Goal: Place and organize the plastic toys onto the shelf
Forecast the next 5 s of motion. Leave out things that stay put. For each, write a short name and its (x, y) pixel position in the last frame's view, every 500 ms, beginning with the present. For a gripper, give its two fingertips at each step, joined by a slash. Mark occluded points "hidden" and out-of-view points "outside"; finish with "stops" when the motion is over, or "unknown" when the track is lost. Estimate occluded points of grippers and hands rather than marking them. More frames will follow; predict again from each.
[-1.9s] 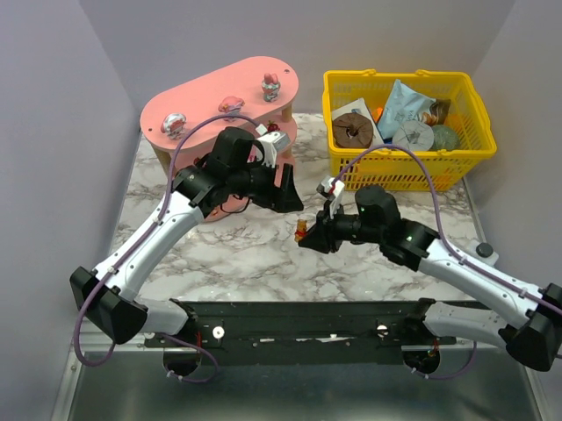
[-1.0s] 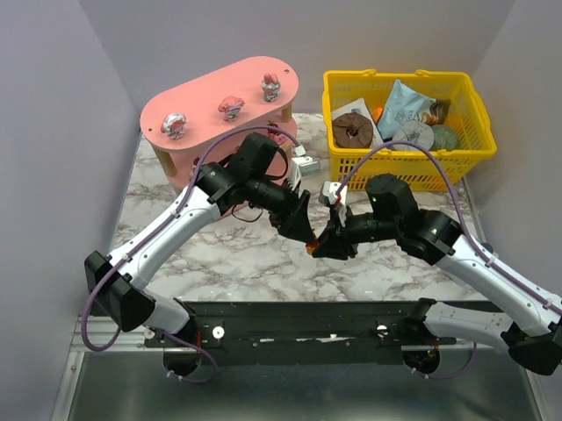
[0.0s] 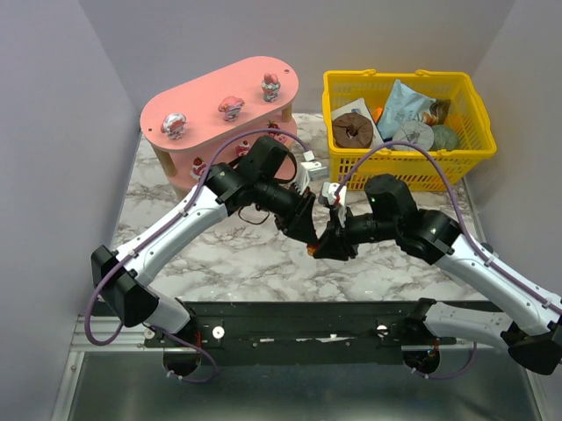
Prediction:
small orange bear figurine: (313, 246) (302, 216) hidden hidden hidden hidden hidden hidden (249, 190) stops
robot's left gripper: (315, 238)/(318, 243) (301, 206)/(307, 212) (298, 190)/(304, 196) (290, 190)/(295, 196) (279, 180)/(285, 185) (282, 175)/(287, 181) (282, 173)/(287, 179) (282, 174)/(287, 179) (288, 191)/(294, 196) (305, 216)/(310, 221) (307, 220)/(312, 225)
robot's right gripper: (314, 254)/(315, 248) (320, 254)/(335, 239) (331, 239)/(352, 232) (337, 235)/(359, 228) (337, 236)/(359, 230) (337, 238)/(359, 233) (337, 238)/(359, 234) (337, 239)/(359, 234) (337, 238)/(358, 234) (339, 242)/(360, 237) (339, 243)/(360, 238)

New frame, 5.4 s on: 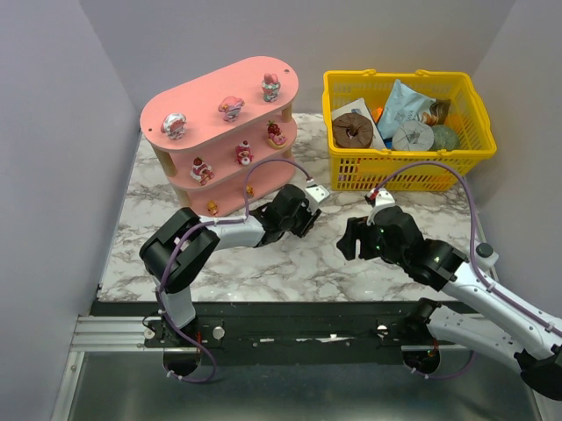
robot's left gripper: (307, 218)/(313, 225) (306, 215)/(317, 227) (318, 169)/(332, 186) (365, 86)/(388, 116) (357, 113)/(378, 143) (358, 119)/(380, 149) (321, 188)/(341, 210) (307, 203)/(321, 220) (300, 210)/(313, 224) (305, 218)/(315, 230) (304, 220)/(313, 231)
robot's right gripper: (338, 243)/(359, 238) (337, 242)/(359, 238) (342, 234)/(371, 233) (372, 186)/(404, 192) (382, 173)/(416, 180) (380, 168)/(415, 176) (401, 178)/(432, 193) (413, 181)/(443, 198) (411, 182)/(441, 198) (414, 179)/(444, 195) (416, 178)/(446, 194)

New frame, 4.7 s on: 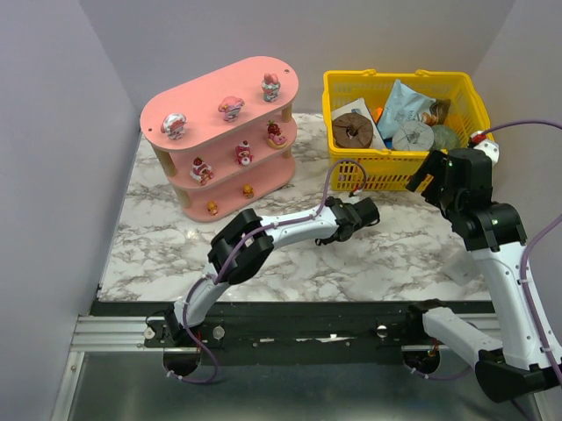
robot's left gripper: (305, 220)/(314, 231) (304, 220)/(312, 230) (305, 217)/(313, 226) (306, 218)/(312, 225) (304, 215)/(309, 221) (277, 187)/(282, 193) (278, 179)/(283, 185) (278, 171)/(283, 177) stops

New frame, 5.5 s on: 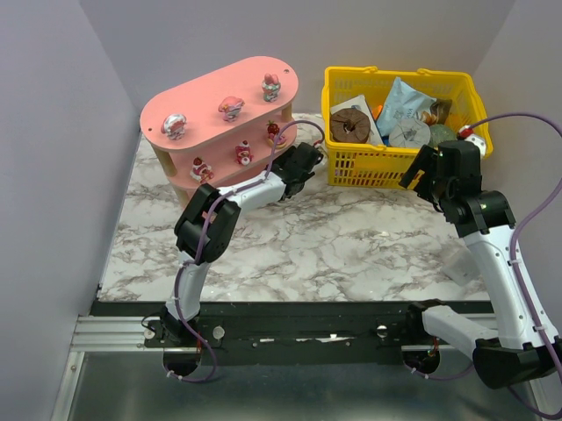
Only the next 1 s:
robot's left gripper: (272, 165)/(283, 179) (275, 165)/(288, 181) (290, 177)/(310, 199)

